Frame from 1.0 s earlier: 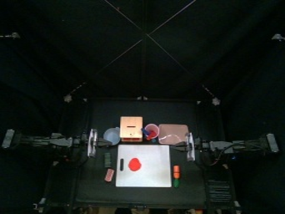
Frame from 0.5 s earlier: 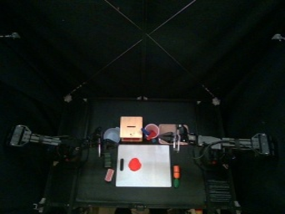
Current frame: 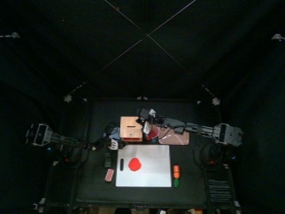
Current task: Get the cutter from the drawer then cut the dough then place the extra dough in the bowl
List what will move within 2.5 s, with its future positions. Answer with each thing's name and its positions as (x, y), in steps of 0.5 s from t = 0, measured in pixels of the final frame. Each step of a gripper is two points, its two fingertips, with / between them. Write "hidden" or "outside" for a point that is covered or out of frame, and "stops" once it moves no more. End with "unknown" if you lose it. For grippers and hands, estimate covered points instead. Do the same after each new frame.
wooden drawer with red front: (131, 133) (131, 133) (131, 133) (131, 133) (131, 136) (130, 139)
left gripper: (127, 143)/(126, 146) (134, 144)/(133, 147) (135, 142)/(133, 144) (135, 141)/(133, 142) (134, 144)/(133, 145) (133, 147)/(132, 149)

